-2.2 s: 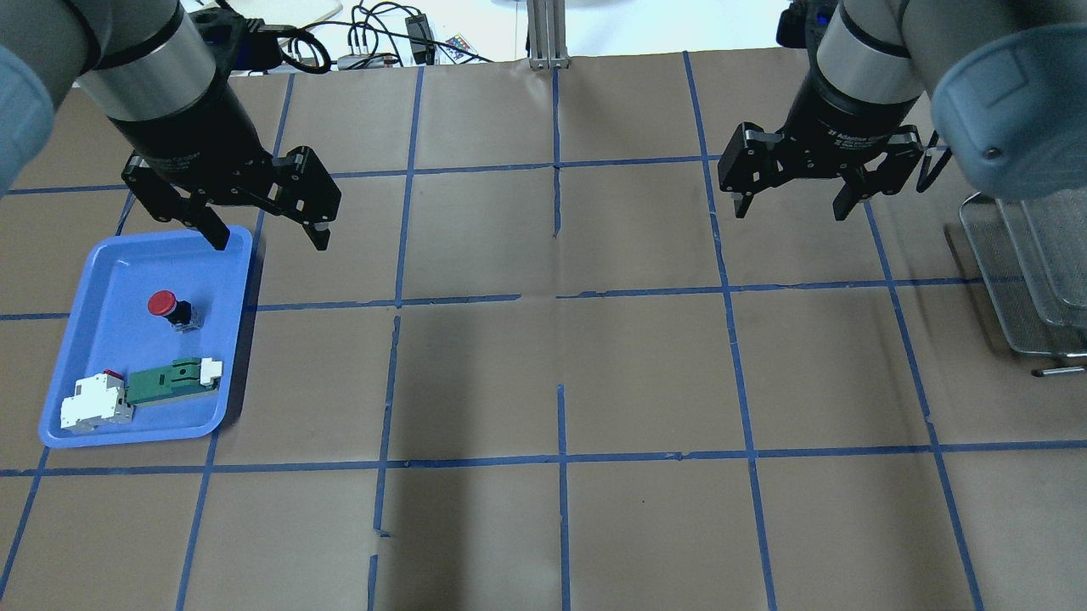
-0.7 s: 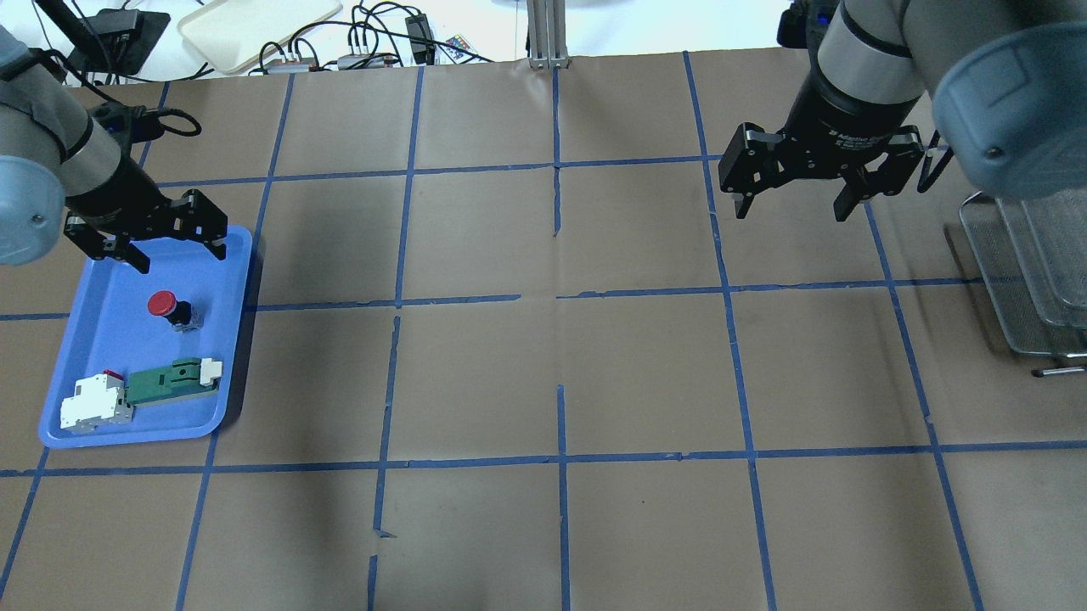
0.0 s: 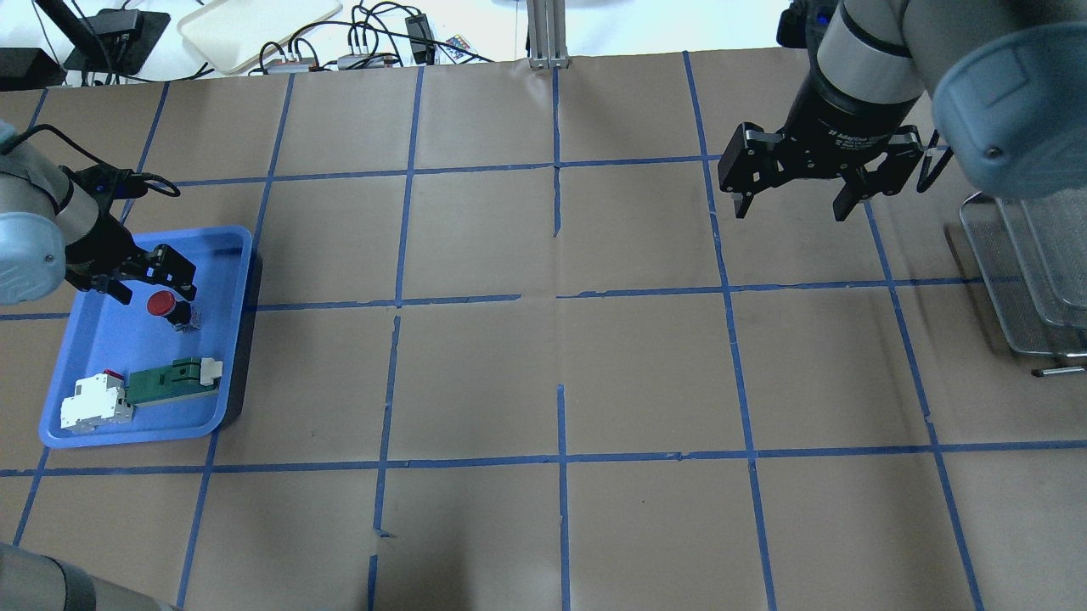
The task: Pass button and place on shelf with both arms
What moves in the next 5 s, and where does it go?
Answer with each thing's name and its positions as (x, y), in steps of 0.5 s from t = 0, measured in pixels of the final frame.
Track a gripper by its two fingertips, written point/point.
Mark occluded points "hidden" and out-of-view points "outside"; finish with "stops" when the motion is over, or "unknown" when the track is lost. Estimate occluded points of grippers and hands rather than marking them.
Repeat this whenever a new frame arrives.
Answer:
red push button: (170, 309) (170, 309) (170, 309) (188, 298) (272, 288) (398, 279) (519, 270) (601, 249) (673, 219) (722, 168) (735, 157)
robot's left gripper: (133, 300)/(192, 296) (146, 306)/(200, 303) (161, 307)/(186, 307) (171, 299)/(196, 297) (250, 282)/(275, 274) (382, 279)/(408, 268) (510, 277)/(532, 258) (587, 271)/(601, 241) (661, 239)/(674, 202) (707, 184)/(720, 141) (719, 164)/(733, 119)
robot's right gripper: (742, 212)/(833, 214) (742, 212)/(833, 215) (742, 212)/(833, 215) (742, 211)/(833, 214) (747, 186)/(840, 181) (794, 167)/(876, 138) (812, 189)/(865, 146) (842, 184)/(855, 123) (847, 215)/(826, 136) (827, 270)/(817, 177) (832, 247)/(834, 147)

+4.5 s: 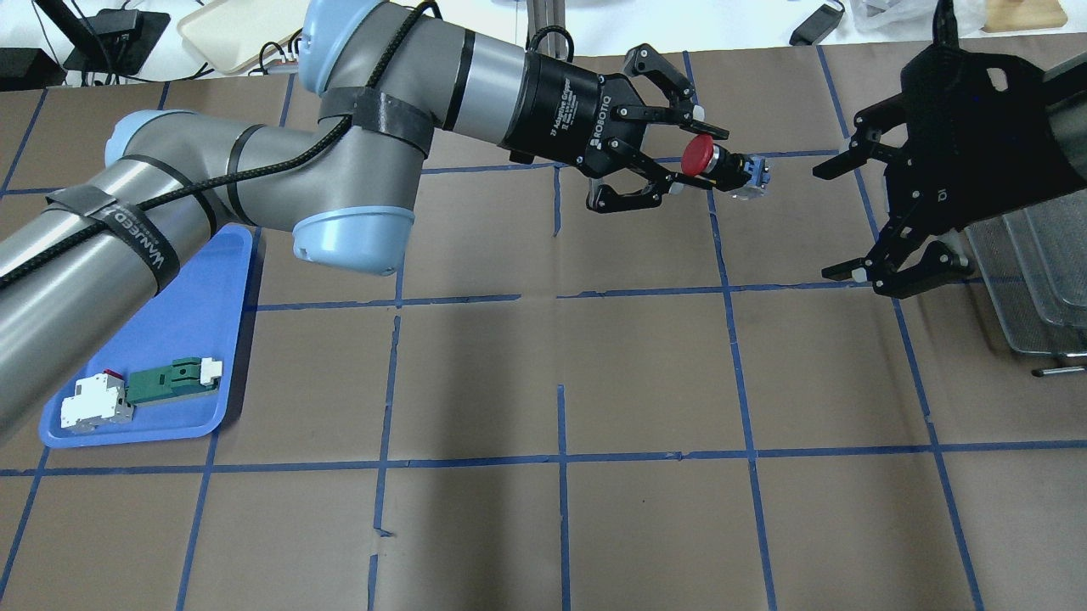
red push button: (724, 166) (735, 156) (747, 146) (748, 146) (749, 146) (751, 141) (754, 136) (755, 136) (757, 137) (762, 139) (814, 142)
robot's left gripper: (708, 183)/(721, 140) (720, 164)/(733, 118) (729, 163)/(743, 116) (731, 163)/(745, 116) (730, 162)/(744, 115) (733, 156)/(747, 108) (736, 154)/(750, 105) (737, 154)/(752, 104) (738, 152)/(754, 99) (724, 172)/(754, 70) (696, 157)/(726, 42)
robot's right gripper: (826, 270)/(817, 178) (832, 245)/(834, 145) (822, 208)/(832, 101) (808, 197)/(821, 95) (783, 194)/(796, 93) (776, 203)/(788, 105) (763, 210)/(774, 114) (753, 200)/(761, 116) (752, 174)/(755, 133) (753, 169)/(755, 131) (796, 175)/(798, 140)

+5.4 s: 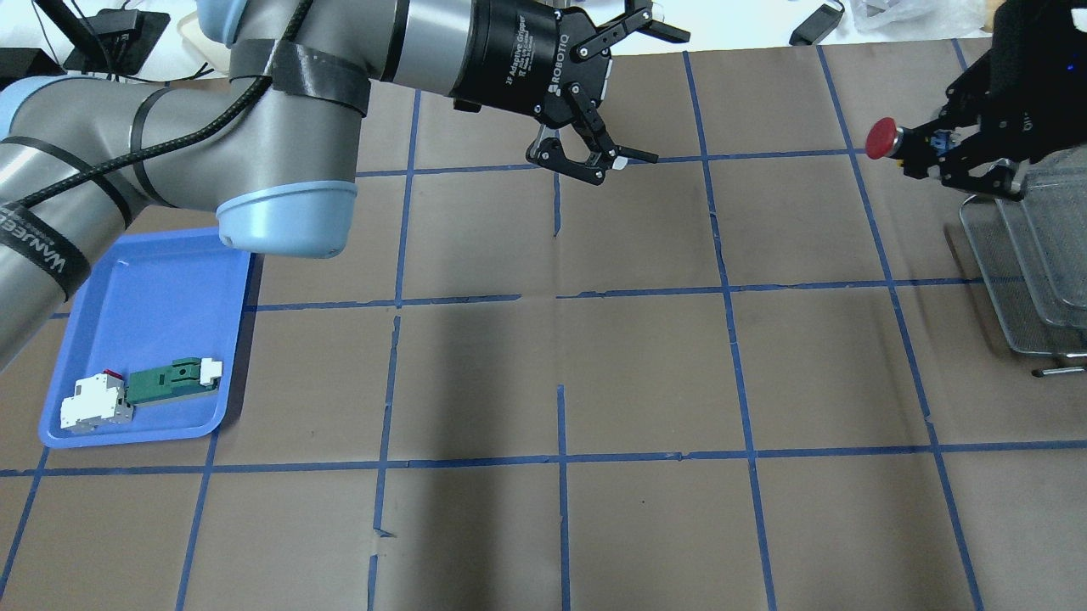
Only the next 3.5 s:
red push button: (909, 144) (1047, 152) (1082, 181) (1085, 192) (1084, 183) stops
robot's left gripper: (654, 153)/(682, 45) (609, 182)/(641, 94) (537, 220)/(597, 156) (438, 233)/(522, 207) (328, 218)/(416, 216) (275, 203)/(362, 206) (260, 182)/(344, 183) (265, 184)/(346, 185)
robot's right gripper: (904, 169)/(906, 139) (1058, 169)/(1058, 145) outside outside outside/(1085, 149) (912, 193)/(937, 139) (763, 192)/(826, 150) (770, 159)/(859, 149)

